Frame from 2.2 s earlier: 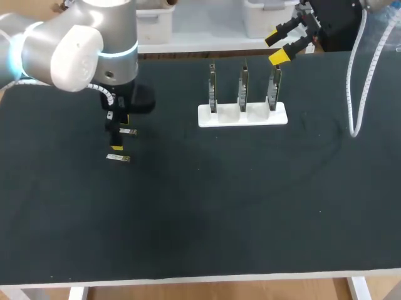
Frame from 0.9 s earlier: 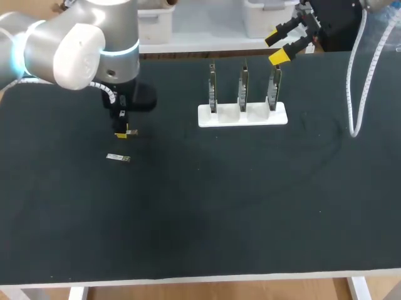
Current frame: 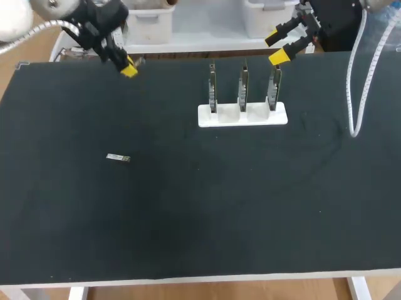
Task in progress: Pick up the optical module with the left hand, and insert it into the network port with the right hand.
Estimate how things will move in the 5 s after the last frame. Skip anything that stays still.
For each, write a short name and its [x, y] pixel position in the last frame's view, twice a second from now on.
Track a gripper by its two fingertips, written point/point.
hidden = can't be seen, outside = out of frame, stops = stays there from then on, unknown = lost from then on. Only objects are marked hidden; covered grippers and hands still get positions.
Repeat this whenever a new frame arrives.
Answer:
small silver optical module: [136, 65] [136, 52] [151, 44] [165, 38] [171, 34] [188, 30] [212, 28] [229, 33] [242, 40] [246, 43] [246, 43]
robot's left gripper: [132, 69]/[133, 72] [134, 58]/[134, 61] [144, 47]/[145, 50] [170, 42]/[170, 45] [172, 40]/[172, 43] [192, 36]/[192, 39] [214, 31]/[215, 34] [234, 36]/[234, 39] [245, 42]/[246, 45] [247, 47]/[247, 50] [246, 46]/[246, 49]

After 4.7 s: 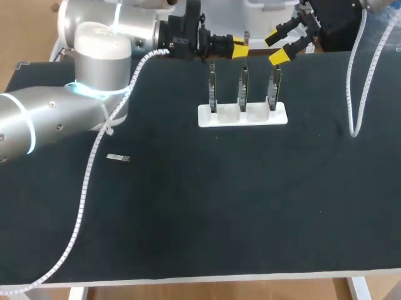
robot's right gripper: [271, 60]/[266, 44] [271, 60]/[266, 44] [271, 60]/[266, 44] [271, 60]/[266, 44] [271, 60]/[266, 44] [271, 60]/[266, 44] [272, 55]/[268, 38] [264, 48]/[259, 29] [257, 47]/[250, 29] [251, 46]/[245, 28] [246, 46]/[240, 27]

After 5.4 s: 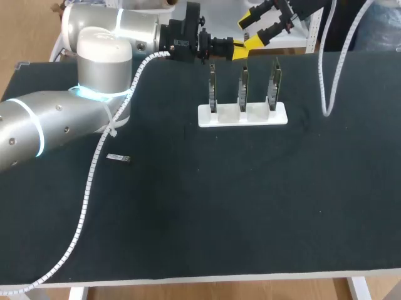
robot's left gripper: [247, 49]/[247, 52] [247, 49]/[247, 52] [246, 49]/[247, 51] [246, 44]/[248, 56] [242, 41]/[246, 60] [235, 43]/[238, 63] [228, 46]/[231, 67] [223, 53]/[226, 73] stops
robot's right gripper: [245, 45]/[240, 26] [244, 40]/[241, 32] [243, 38]/[242, 35] stops

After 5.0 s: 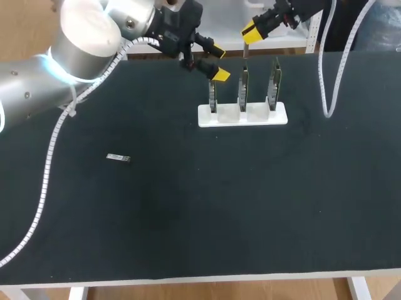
small silver optical module: [246, 47] [247, 47] [247, 48] [247, 51] [245, 53] [246, 55] stops
robot's right gripper: [244, 39]/[243, 36] [244, 39]/[243, 36] [244, 40]/[243, 37] [245, 43]/[244, 40] [243, 46]/[242, 43] [242, 47]/[241, 44] [244, 49]/[244, 46] stops

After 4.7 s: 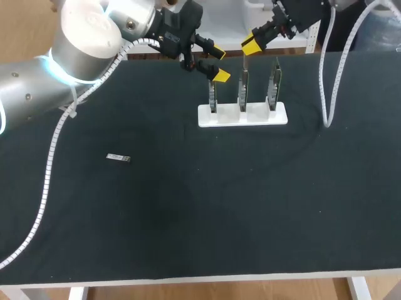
robot's right gripper: [244, 50]/[243, 48] [243, 51]/[242, 48] [243, 50]/[242, 47] [243, 52]/[243, 49] [244, 53]/[243, 50] [243, 53]/[242, 51] [243, 52]/[243, 49] [243, 53]/[242, 50] [243, 54]/[242, 51] [244, 59]/[241, 48] [249, 55]/[245, 38]

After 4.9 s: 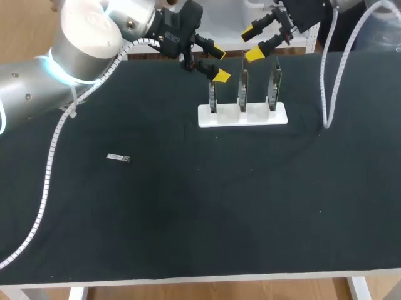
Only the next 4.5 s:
small silver optical module: [244, 61] [244, 61] [244, 61] [244, 61] [244, 61] [244, 61] [245, 61] [245, 65] [245, 69] [246, 73]
robot's right gripper: [247, 57]/[243, 40] [257, 55]/[252, 38] [259, 54]/[256, 44] [255, 49]/[255, 49] [247, 44]/[247, 44] [241, 44]/[241, 44] [241, 45]/[241, 45] [241, 48]/[241, 48] [242, 54]/[242, 54] [243, 58]/[243, 58]

